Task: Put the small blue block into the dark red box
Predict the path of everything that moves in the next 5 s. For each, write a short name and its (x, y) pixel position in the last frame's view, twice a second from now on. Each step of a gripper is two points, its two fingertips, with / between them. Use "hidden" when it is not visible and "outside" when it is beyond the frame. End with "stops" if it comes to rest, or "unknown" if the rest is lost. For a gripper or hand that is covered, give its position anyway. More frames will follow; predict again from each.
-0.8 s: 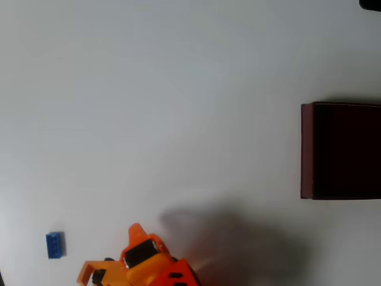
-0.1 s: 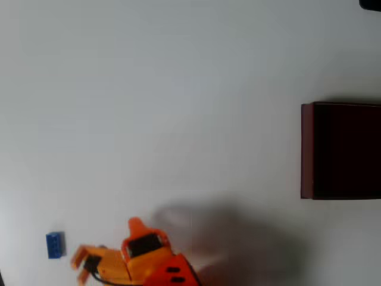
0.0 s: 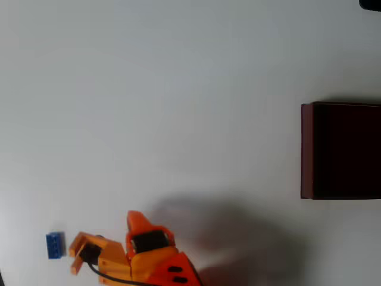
orange robot gripper: (130, 214)/(132, 211) (158, 220)/(161, 216) (107, 233)/(120, 234) (56, 246)/(80, 253) (41, 252)/(67, 260) (44, 252)/(71, 261) (47, 253)/(73, 263) (46, 252)/(70, 262) (45, 248)/(68, 258) (46, 244)/(63, 250) (69, 230)/(82, 232)

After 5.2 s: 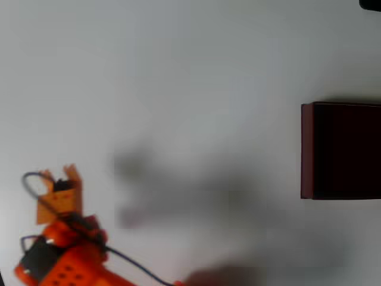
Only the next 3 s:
orange robot gripper: (84, 222)/(96, 223) (211, 197)/(223, 193) (327, 181)/(340, 176) (349, 168)/(369, 166) (288, 186)/(307, 175) (228, 201)/(240, 193) (168, 215)/(173, 211)

